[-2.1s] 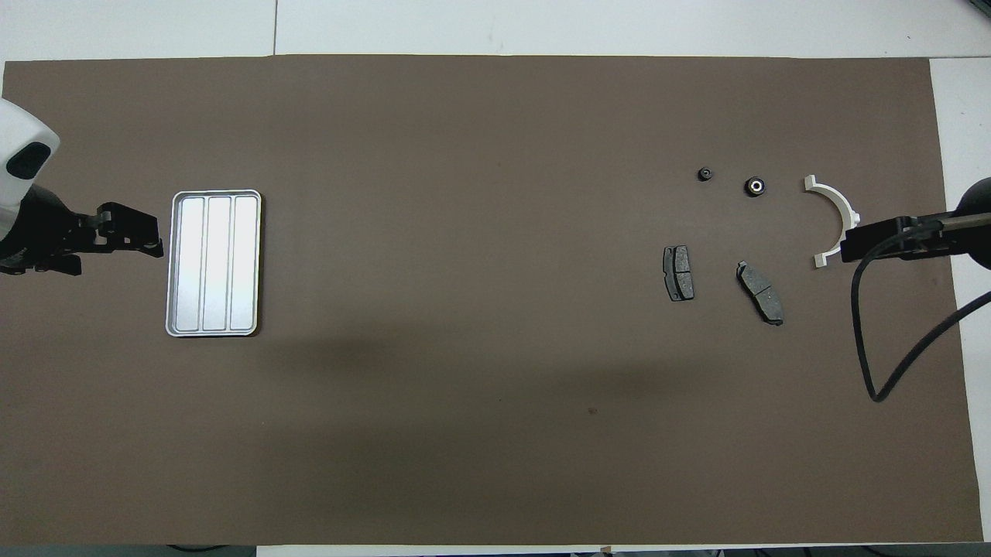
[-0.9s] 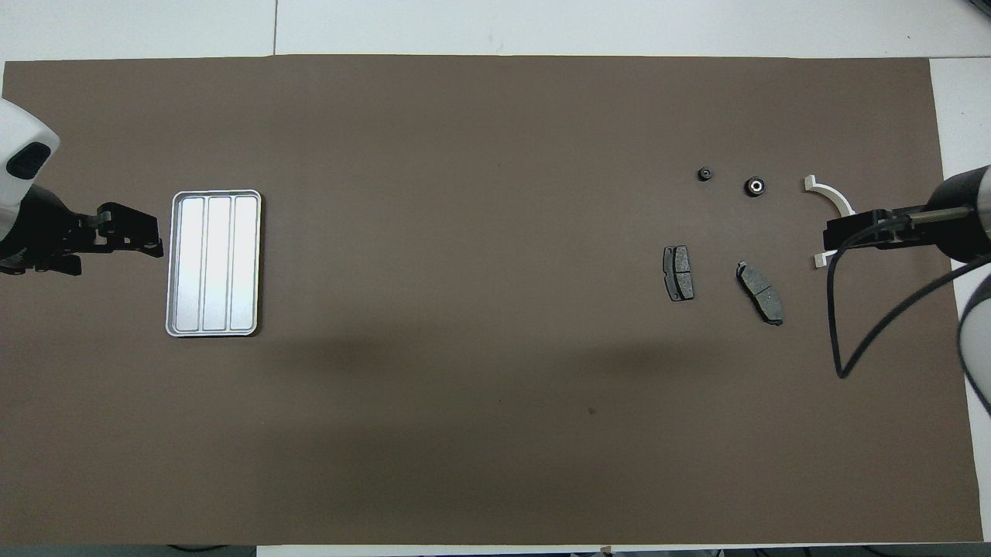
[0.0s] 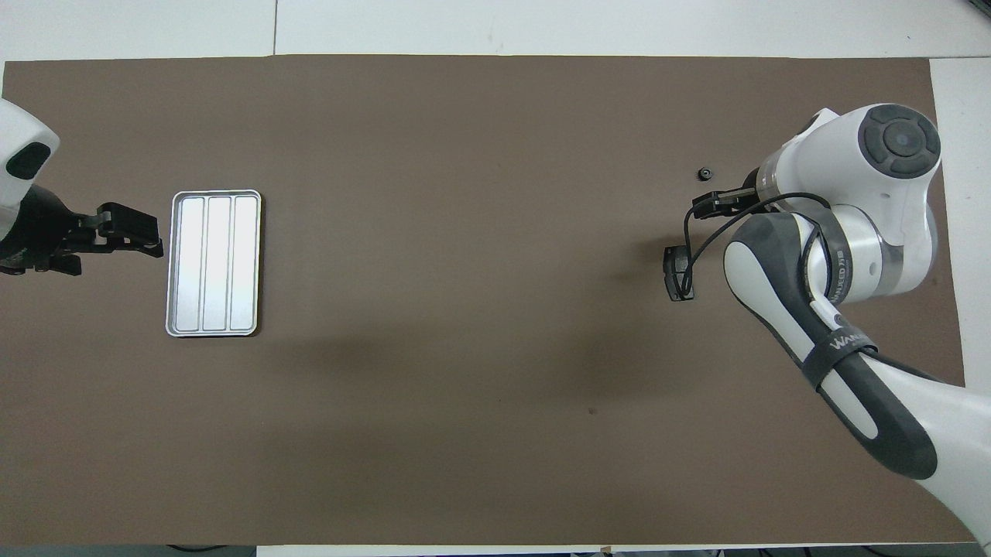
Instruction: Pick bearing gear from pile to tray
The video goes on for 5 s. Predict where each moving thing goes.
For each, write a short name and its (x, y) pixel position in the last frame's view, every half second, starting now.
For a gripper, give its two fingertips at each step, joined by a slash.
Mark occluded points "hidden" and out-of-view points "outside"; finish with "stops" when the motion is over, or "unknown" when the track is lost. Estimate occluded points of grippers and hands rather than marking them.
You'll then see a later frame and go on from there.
robot's right gripper: (761, 205)/(704, 212) (744, 185)/(690, 189) (729, 183)/(681, 183) (731, 179)/(683, 179) (732, 175)/(688, 176) (730, 174)/(687, 174) (721, 173)/(696, 173) (712, 173)/(699, 173) (728, 176)/(714, 176) (733, 190)/(714, 191) (563, 247)/(546, 239)

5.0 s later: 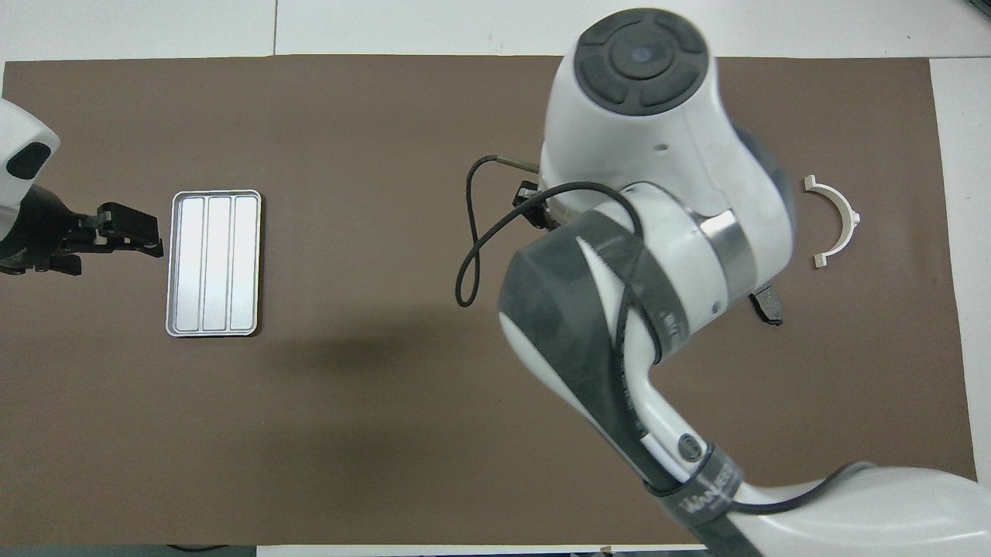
robot's left gripper: (154, 247)/(76, 264) (154, 247)/(76, 264) (153, 247)/(75, 265) (154, 247)/(76, 264) (169, 256)/(93, 272) (222, 253)/(149, 272) (333, 243)/(275, 275) (440, 259)/(393, 291) (457, 257)/(414, 290) (465, 266)/(427, 297) (460, 268)/(430, 292)
robot's right gripper: (566, 246)/(549, 238) (474, 280)/(461, 271) (451, 290)/(440, 282) (453, 290)/(442, 282) (481, 299)/(442, 272) (561, 232)/(506, 208) (730, 163)/(662, 165) (801, 153)/(738, 164) (810, 171)/(751, 177) (793, 184)/(738, 183) (777, 183)/(725, 181)

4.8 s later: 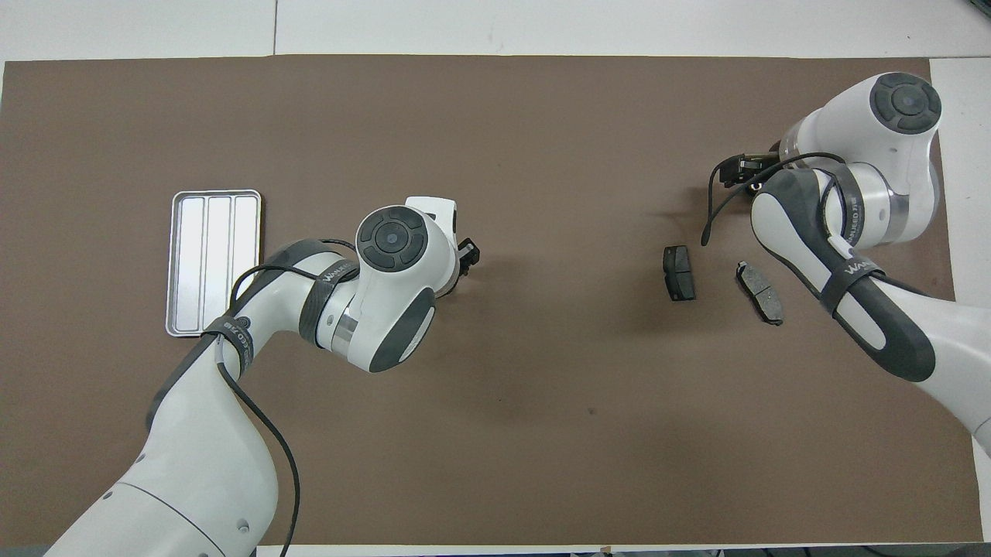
small black bearing gear: hidden hidden hidden (279, 257) (236, 277) (210, 293) (216, 299) stops
black bearing gear with silver centre: (754, 187) (754, 187) (754, 187) (754, 187) hidden hidden hidden hidden hidden hidden (452, 297)
robot's left gripper: (461, 268)/(431, 293) (450, 276)/(437, 287) (421, 277)/(410, 284) (289, 250)/(276, 256) (211, 266)/(197, 269) (214, 289)/(200, 291) (220, 291)/(207, 294) (233, 281)/(190, 292) (227, 245)/(175, 262) (244, 244)/(192, 264) (276, 243)/(225, 267)
robot's right gripper: (782, 183)/(728, 181) (771, 183)/(725, 181) (764, 182)/(732, 180) (760, 180)/(741, 179) (763, 183)/(744, 183) (793, 182)/(769, 183) (614, 241)/(590, 231) (481, 288)/(462, 276) (461, 299)/(445, 288) (466, 297)/(446, 282) (511, 270)/(465, 239)

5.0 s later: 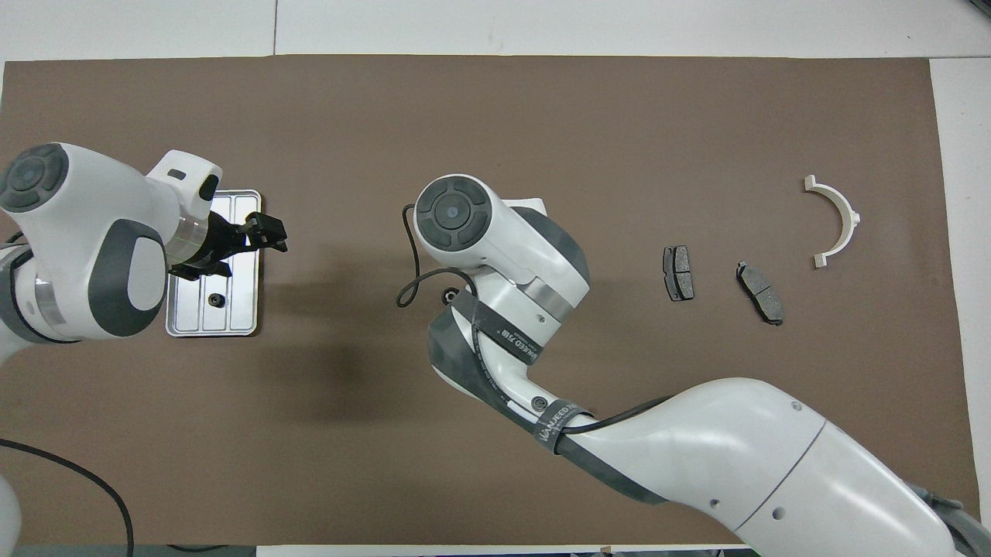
black bearing gear with silver centre: (452, 297) (452, 297) (452, 297) hidden hidden (345, 265) (261, 253) (211, 245) (217, 250) stops
robot's left gripper: (274, 243)/(223, 266) (394, 254)/(344, 282) (461, 265)/(416, 294) (471, 277)/(432, 304) (459, 285)/(440, 298) (379, 260)/(361, 271) (218, 239)/(198, 247) (215, 235)/(195, 242) (224, 241)/(205, 249) (227, 245)/(208, 252) (225, 229)/(171, 248)
robot's right gripper: (510, 272)/(464, 240) (604, 215)/(548, 189) (653, 200)/(592, 184) (726, 171)/(661, 171) (812, 162)/(743, 175) (899, 200)/(818, 214) (928, 209)/(844, 218) (930, 223)/(847, 227) (927, 235)/(845, 239) stops

